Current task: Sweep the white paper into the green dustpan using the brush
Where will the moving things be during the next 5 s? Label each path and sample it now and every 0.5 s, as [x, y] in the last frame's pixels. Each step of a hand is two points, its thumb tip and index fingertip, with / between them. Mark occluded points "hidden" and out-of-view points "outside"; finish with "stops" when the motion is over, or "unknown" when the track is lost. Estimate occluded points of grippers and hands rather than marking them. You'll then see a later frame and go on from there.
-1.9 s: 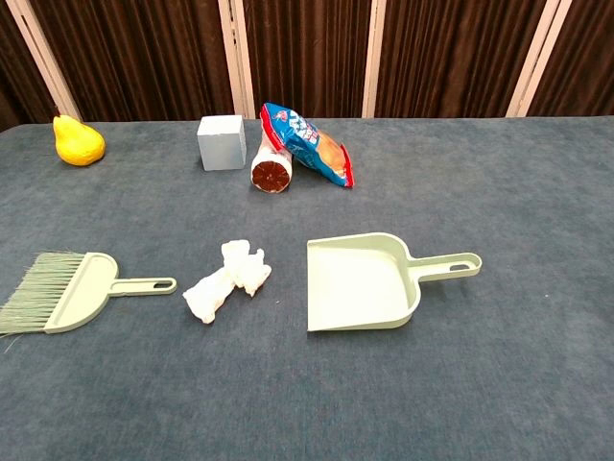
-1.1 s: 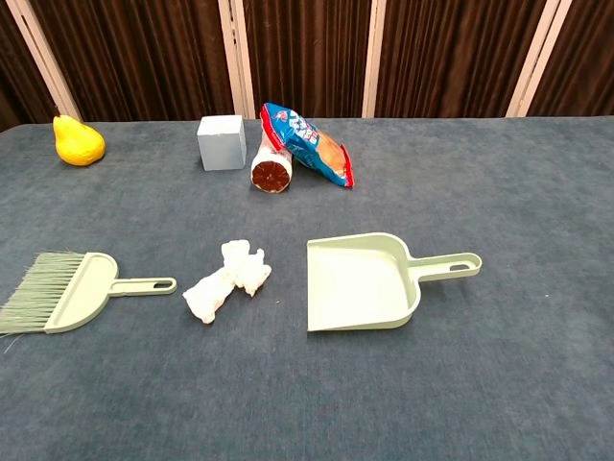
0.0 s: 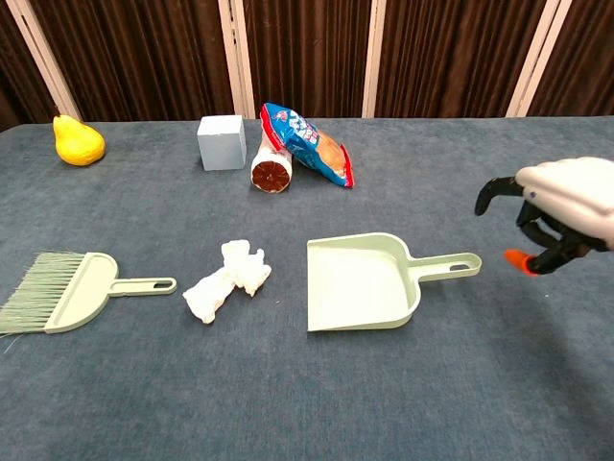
green hand brush: [75, 291] [75, 291] [75, 291] [75, 291] [75, 291] [75, 291] [75, 291] [76, 291] [94, 288] [174, 252] [233, 254]
green dustpan: [372, 280] [372, 280] [366, 275] [369, 268] [371, 267] [375, 266] [379, 268] [386, 272] [394, 279] [385, 275] [386, 273]
elongated crumpled white paper: [209, 293] [209, 293] [209, 293] [209, 293] [209, 293] [209, 293] [209, 293] [209, 293] [209, 293] [209, 293] [228, 295]
left robot hand: outside outside outside outside [0, 213]/[3, 183] [79, 259]/[86, 233] [119, 288]/[126, 264] [127, 297]/[131, 276] [152, 285]/[151, 264] [209, 232]/[205, 208] [270, 231]/[265, 209]
right robot hand: [506, 254]/[478, 213] [460, 286]/[440, 253] [450, 285]/[442, 259] [454, 276]/[444, 252] [458, 275]/[447, 251] [461, 274]/[450, 250] [464, 273]/[453, 250] [471, 275]/[459, 251] [479, 281]/[466, 256] [469, 273]/[457, 250] [467, 270]/[456, 247]

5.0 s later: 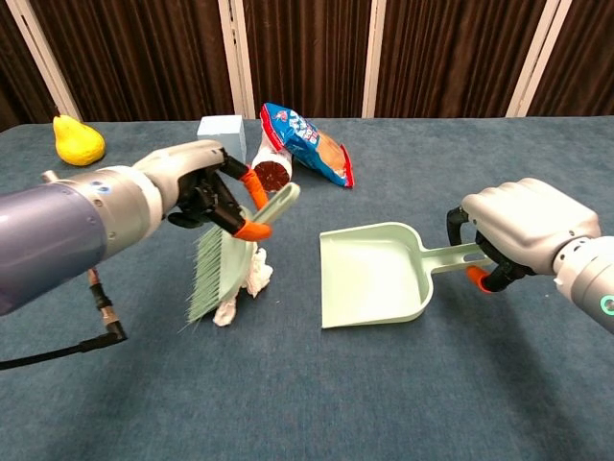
green hand brush: [233, 254] [313, 211] [335, 165] [252, 146] [273, 192] [315, 233] [382, 217] [387, 182] [346, 147] [260, 125] [135, 146]
green dustpan: [386, 273] [387, 274] [390, 279] [396, 282] [387, 288] [387, 283] [392, 281] [396, 281] [402, 285] stops
elongated crumpled white paper: [228, 295] [322, 269] [342, 279] [324, 281] [321, 282] [327, 286] [372, 276] [375, 284] [381, 290] stops
crumpled white paper ball: [250, 267] [341, 261] [390, 261] [398, 267] [389, 272] [388, 267] [403, 270] [407, 272] [414, 279] stops
left robot hand: [270, 231]/[265, 209] [340, 179]/[329, 156] [352, 129]/[337, 103] [260, 114]/[255, 93] [284, 164]/[273, 138] [340, 206]/[326, 183] [412, 192]/[398, 167] [414, 150]/[397, 126] [364, 115]/[346, 90] [272, 100]/[265, 74] [129, 136]/[138, 103]
right robot hand: [467, 270]/[456, 247] [470, 270]/[458, 247] [474, 274]/[460, 251] [481, 286]/[469, 261] [471, 289]/[459, 264] [470, 282]/[459, 258] [476, 279]/[464, 255] [481, 283]/[470, 259] [489, 286]/[453, 217] [498, 269]/[456, 196] [506, 260]/[464, 187]

